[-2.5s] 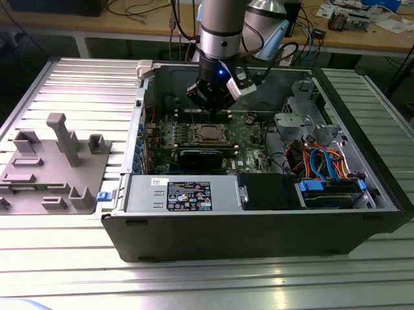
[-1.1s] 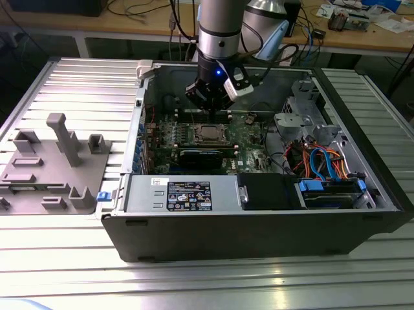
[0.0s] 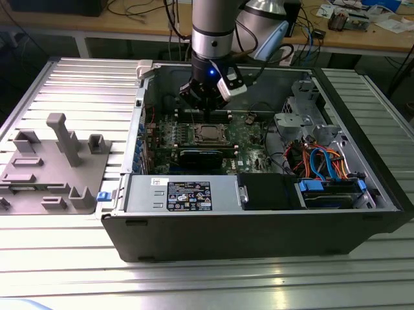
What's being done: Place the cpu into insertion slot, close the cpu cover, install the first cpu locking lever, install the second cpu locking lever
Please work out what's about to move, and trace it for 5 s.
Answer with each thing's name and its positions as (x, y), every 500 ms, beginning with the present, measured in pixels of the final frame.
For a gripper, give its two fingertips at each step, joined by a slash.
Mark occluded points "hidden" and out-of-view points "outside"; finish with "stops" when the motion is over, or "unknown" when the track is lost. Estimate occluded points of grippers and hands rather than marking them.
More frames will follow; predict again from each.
gripper: (207, 123)/(207, 123) (204, 122)/(204, 122) (200, 122)/(199, 122) (195, 122)/(195, 122) (193, 122)/(192, 122) (190, 122)/(190, 122) (189, 121)/(188, 121) (187, 119)/(187, 119) (187, 117)/(186, 117) stops

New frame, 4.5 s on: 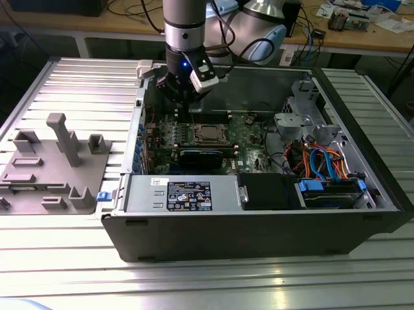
first metal cpu locking lever: (192, 116) (192, 116) (192, 116) (192, 116) (192, 116) (193, 116) (195, 116) (197, 116) (202, 117) (207, 118) (207, 118)
second metal cpu locking lever: (225, 134) (225, 134) (225, 134) (225, 134) (225, 134) (225, 134) (225, 134) (225, 134) (218, 135) (211, 137) (211, 137)
gripper: (186, 116)/(186, 116) (186, 114)/(186, 114) (186, 112)/(186, 112) (186, 111)/(186, 111) (187, 111)/(186, 111) (189, 111)/(189, 111) (192, 111)/(192, 111) (194, 111)/(194, 111) stops

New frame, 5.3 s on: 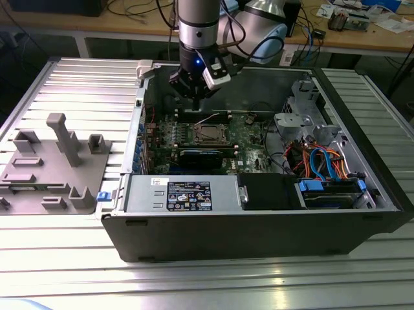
gripper: (197, 111)/(197, 111) (197, 111)/(197, 111) (197, 111)/(197, 111) (198, 111)/(197, 111) (198, 111)/(198, 111) (200, 112)/(200, 112) (202, 114)/(201, 114) (203, 115)/(203, 115) (204, 116)/(204, 116) stops

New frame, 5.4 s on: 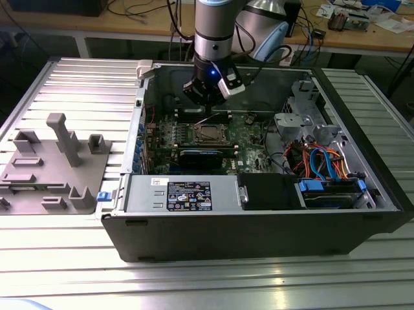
gripper: (208, 117)/(208, 117) (209, 117)/(209, 117) (210, 117)/(209, 117) (210, 117)/(210, 117) (212, 118)/(212, 118) (213, 119)/(213, 119) (214, 119)/(214, 119) (215, 120)/(214, 120) stops

